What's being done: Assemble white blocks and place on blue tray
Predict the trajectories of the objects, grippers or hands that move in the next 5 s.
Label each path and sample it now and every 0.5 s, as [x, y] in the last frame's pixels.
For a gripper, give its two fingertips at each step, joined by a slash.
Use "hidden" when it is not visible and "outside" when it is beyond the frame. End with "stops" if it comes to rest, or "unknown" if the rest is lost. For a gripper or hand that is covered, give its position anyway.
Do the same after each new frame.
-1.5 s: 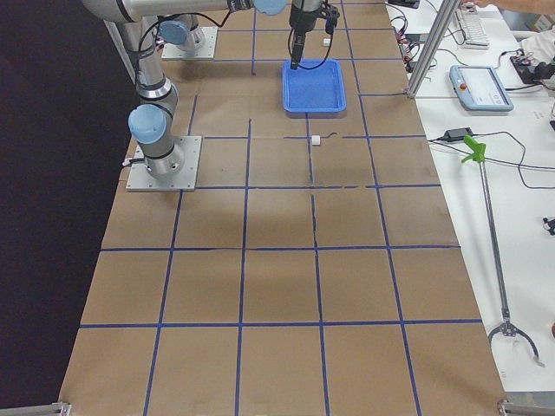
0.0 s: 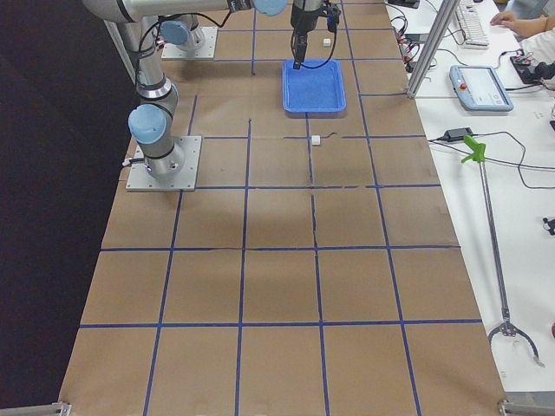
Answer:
white block: [327, 42] hidden hidden hidden hidden [327, 42] [327, 42] [326, 43] [319, 57] [312, 71] [307, 82]
robot's left gripper: outside outside [313, 9]/[316, 19] [324, 28]/[326, 39] [327, 34]/[328, 45] [328, 38]/[329, 45] [328, 39]/[329, 43] [330, 41]/[328, 46] [325, 60]/[320, 64] [316, 74]/[309, 76] [313, 82]/[306, 83]
robot's right gripper: [297, 50]/[296, 69] [293, 53]/[306, 70] [297, 62]/[321, 71] [304, 84]/[331, 87] [301, 103]/[327, 105] [303, 115]/[326, 117] [304, 132]/[326, 132] [302, 138]/[323, 137] [301, 138]/[322, 137] [306, 140]/[323, 139] [311, 140]/[319, 139]

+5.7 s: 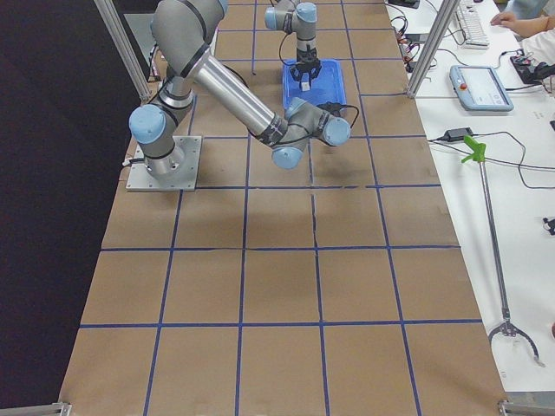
robot's left gripper: [312, 85]/[304, 86] [317, 81]/[301, 84] [322, 69]/[303, 72] [321, 42]/[301, 45] [308, 1]/[291, 8] outside outside outside stops
robot's right gripper: [319, 131]/[328, 131] [319, 118]/[328, 118] [317, 104]/[325, 104] [316, 93]/[325, 93] [314, 87]/[322, 87] [312, 82]/[320, 83] [309, 89]/[317, 90] [305, 91]/[312, 91] stops

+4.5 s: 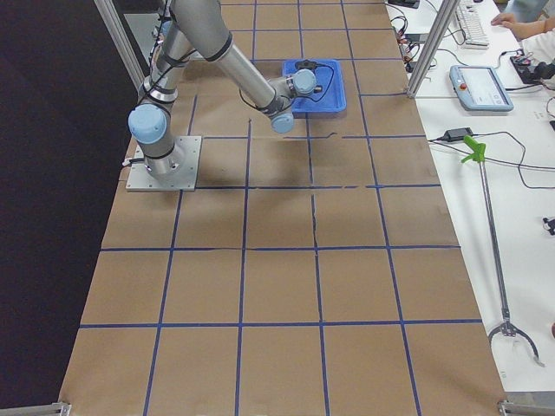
robot's right gripper: [302, 90]/[309, 90] [301, 91]/[309, 91] [302, 90]/[309, 91] [300, 90]/[310, 90] [300, 90]/[311, 90] [301, 90]/[312, 90] [301, 90]/[312, 90] [300, 90]/[312, 91] [300, 89]/[315, 90] [304, 81]/[324, 85] [311, 72]/[332, 79]

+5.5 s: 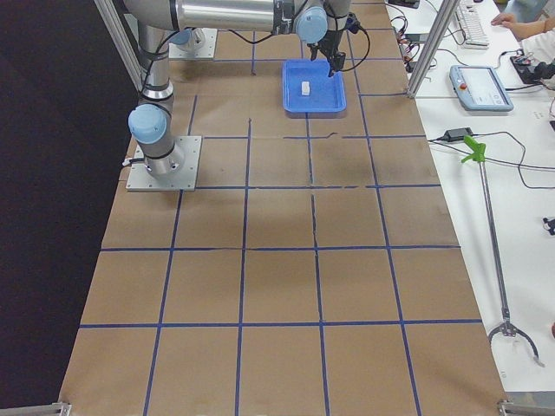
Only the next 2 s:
robot's right gripper: [313, 60]/[329, 75] [312, 52]/[317, 70] [308, 41]/[308, 59] [299, 45]/[298, 63] [299, 52]/[298, 68]

